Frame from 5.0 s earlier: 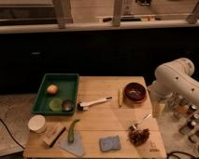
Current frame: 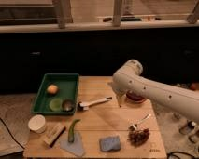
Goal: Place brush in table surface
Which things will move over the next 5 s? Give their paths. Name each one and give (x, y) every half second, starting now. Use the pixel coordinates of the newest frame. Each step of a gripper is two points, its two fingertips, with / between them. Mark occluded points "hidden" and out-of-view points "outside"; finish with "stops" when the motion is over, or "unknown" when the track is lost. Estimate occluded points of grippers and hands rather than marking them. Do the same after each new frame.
robot's right gripper: (120, 104)/(109, 85) (119, 104)/(108, 86) (118, 105)/(106, 87) (117, 105)/(104, 88) (115, 105)/(103, 88) (115, 105)/(102, 89) (115, 105)/(102, 90) (115, 106)/(102, 91) (115, 105)/(104, 93) (116, 106)/(103, 93) (115, 107)/(101, 92)

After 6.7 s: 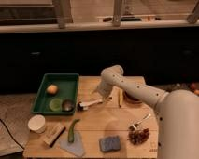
white dish brush with black bristles: (94, 104) (94, 103) (94, 103) (94, 103) (94, 102) (95, 102) (95, 101) (96, 102) (97, 104) (98, 105) (99, 106)
robot's right gripper: (103, 106)/(94, 96) (98, 104)/(96, 101) (97, 103)/(96, 102) (99, 100)/(99, 99) (100, 97)/(100, 96) (100, 94)/(99, 94) (101, 97)/(100, 96) (101, 99)/(100, 98) (102, 101)/(101, 100) (103, 102)/(102, 102) (104, 104)/(103, 103)

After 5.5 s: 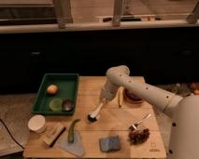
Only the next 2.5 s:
white dish brush with black bristles: (99, 109) (98, 113) (97, 116) stops
robot's right gripper: (103, 106)/(102, 105) (101, 110)/(100, 110) (100, 113)/(99, 112) (102, 115)/(97, 113) (107, 118)/(93, 109) (108, 118)/(92, 108)

